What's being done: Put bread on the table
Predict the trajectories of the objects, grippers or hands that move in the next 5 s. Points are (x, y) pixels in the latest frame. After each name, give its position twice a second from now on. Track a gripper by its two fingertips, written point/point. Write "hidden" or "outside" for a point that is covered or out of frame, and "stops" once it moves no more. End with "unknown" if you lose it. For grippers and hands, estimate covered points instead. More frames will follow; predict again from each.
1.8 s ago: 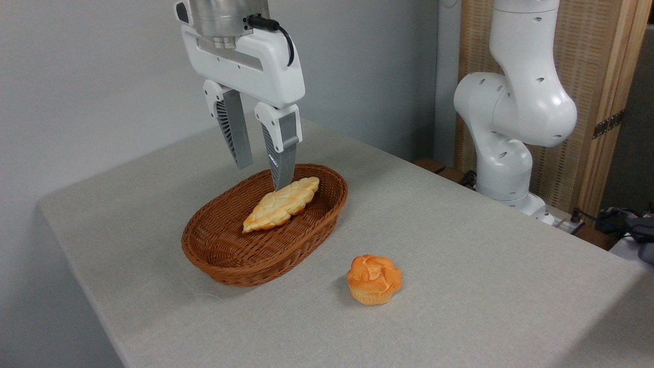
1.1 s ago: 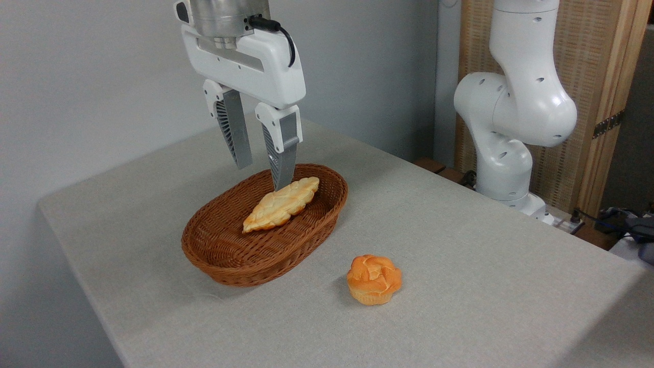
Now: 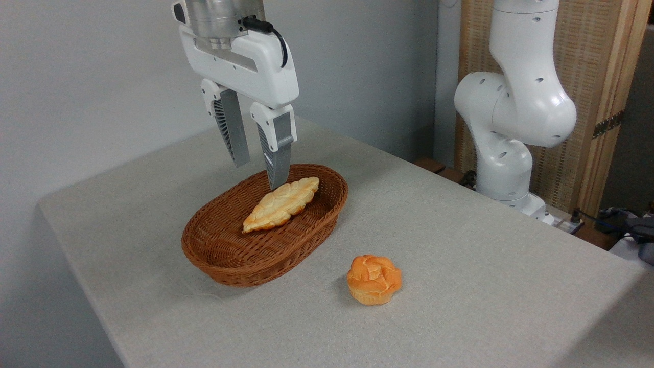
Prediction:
long golden bread: (281, 204) (281, 204) (281, 204) (281, 204) (281, 205) (283, 206) (285, 206) (282, 206) (282, 205) (267, 197) (259, 186)
robot gripper: (242, 165)/(276, 188) (242, 165)/(276, 188) (250, 165)/(280, 188) (259, 165)/(284, 187) (269, 178)/(291, 199) (276, 187)/(297, 208) (281, 194)/(302, 215) (281, 193)/(299, 213) (283, 195)/(294, 208) (271, 190)/(278, 196) (263, 178)/(271, 185)

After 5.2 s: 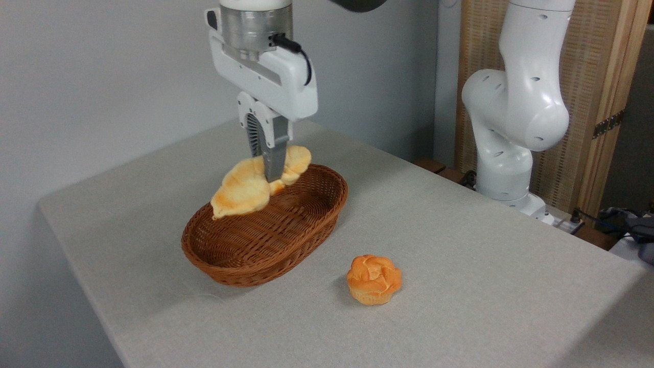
long golden bread: (260, 183) (271, 190) (296, 258) (340, 302) (348, 305) stops
robot gripper: (264, 174)/(273, 181) (275, 181)/(286, 189) (275, 182)/(295, 194) (275, 182)/(300, 197) (270, 177)/(300, 195) (263, 169)/(296, 188) (238, 140)/(271, 163) (241, 151)/(275, 175) (245, 156)/(279, 178) stops

